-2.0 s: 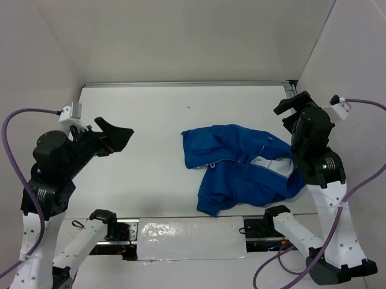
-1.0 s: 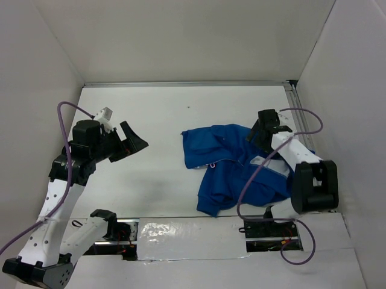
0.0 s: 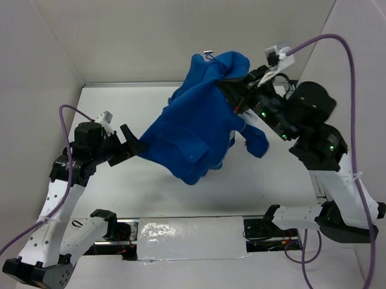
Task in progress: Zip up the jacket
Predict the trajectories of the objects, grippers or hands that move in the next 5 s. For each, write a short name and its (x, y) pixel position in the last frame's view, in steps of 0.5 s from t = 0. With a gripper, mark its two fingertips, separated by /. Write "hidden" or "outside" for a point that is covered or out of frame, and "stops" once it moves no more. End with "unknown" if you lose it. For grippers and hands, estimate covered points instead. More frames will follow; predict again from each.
blue jacket with white lining: (202, 119) (218, 147) (193, 148) (192, 148) (192, 148) (192, 148) (196, 133) (241, 138) (211, 166) (196, 168) (194, 165)
robot's left gripper: (130, 154)/(146, 147) (123, 157)/(139, 147) (132, 160)/(148, 150) (162, 172)/(178, 166) (174, 113)/(190, 105) (180, 109)/(181, 108) (173, 80)/(173, 80) (136, 81)/(136, 81) (170, 68)/(170, 68) (153, 117)/(168, 110) (165, 164)/(182, 160)
robot's right gripper: (220, 79)/(220, 78) (213, 65)/(215, 65) (182, 124)/(201, 123) (229, 128)/(245, 136) (224, 101)/(240, 108) (228, 103)/(229, 104) (253, 82)/(253, 82) (357, 82)/(357, 82) (256, 66)/(256, 66) (200, 116)/(219, 116) (215, 150)/(233, 154)

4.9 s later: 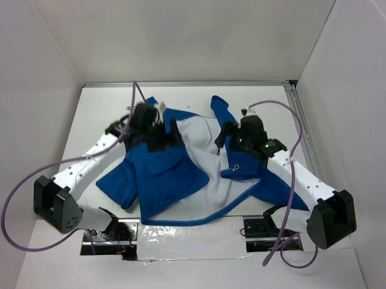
blue jacket with white lining: (194, 166) (191, 157) (189, 149) (188, 142) (188, 142) (188, 142) (187, 144) (186, 149) stops
robot's left gripper: (166, 148)/(183, 144) (154, 189)/(169, 180) (135, 153)/(149, 141) (140, 157)/(155, 148) (139, 164)/(154, 155) (140, 165)/(154, 155) (139, 170)/(154, 160) (150, 180)/(167, 172) (179, 199)/(198, 197) (189, 201)/(199, 200) (195, 202)/(196, 202)
robot's right gripper: (216, 142)/(233, 145) (216, 160)/(232, 167) (213, 137)/(230, 143) (186, 145)/(204, 143) (178, 152)/(192, 150) (183, 154)/(183, 154) (184, 177)/(184, 177) (182, 191)/(203, 189) (227, 158)/(245, 167) (237, 162)/(253, 172) (240, 162)/(256, 173)

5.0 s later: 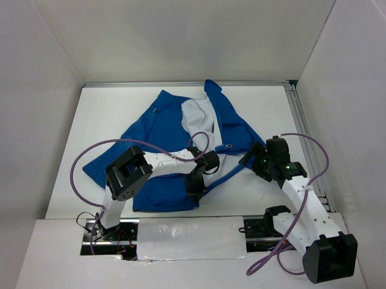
robot's left gripper: (195, 202)/(196, 201) (191, 198)/(191, 198) (172, 196)/(172, 196) (171, 194)/(171, 194) (170, 194)/(170, 194) (164, 199)/(164, 199) (164, 200)/(164, 200) (166, 199)/(166, 199) stops
robot's right gripper: (240, 162)/(256, 173) (231, 157)/(248, 163) (214, 139)/(229, 143) (227, 150)/(227, 150) (213, 168)/(213, 168) (189, 184)/(206, 178) (190, 183)/(205, 183) stops

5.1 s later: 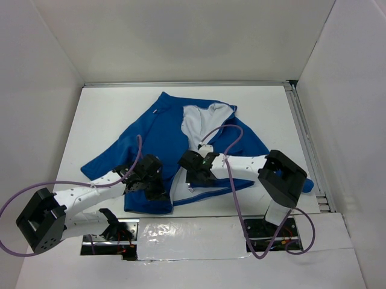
robot's left gripper: (168, 199)/(168, 199) (167, 198)/(167, 198) (167, 197)/(167, 197) (167, 196)/(167, 196) (176, 191)/(176, 191) (187, 176)/(187, 176) (186, 173)/(186, 173) stops
robot's right gripper: (192, 181)/(205, 182) (205, 180)/(209, 181) (223, 180)/(223, 180) (204, 193)/(204, 193) (202, 184)/(202, 184) (203, 174)/(203, 174) (201, 172)/(201, 172) (200, 172)/(200, 172) stops

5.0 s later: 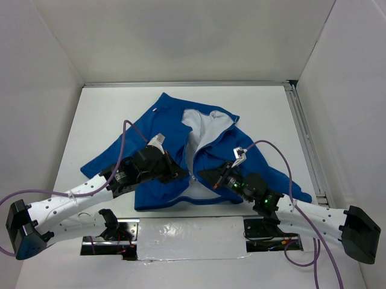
robot's left gripper: (187, 173)/(187, 173) (187, 173)/(187, 173) (188, 173)/(188, 173) (189, 176)/(189, 176) (189, 176)/(189, 176) (192, 162)/(192, 162) (200, 157)/(200, 157) (200, 158)/(200, 158) (199, 155)/(199, 155) (196, 151)/(196, 151) (199, 151)/(199, 151)
robot's right gripper: (198, 171)/(198, 171) (197, 172)/(197, 172) (197, 170)/(197, 170) (197, 169)/(197, 169) (199, 169)/(199, 169) (219, 137)/(219, 137) (205, 150)/(205, 150) (216, 141)/(216, 141) (219, 148)/(219, 148) (212, 155)/(212, 155) (211, 154)/(211, 154)

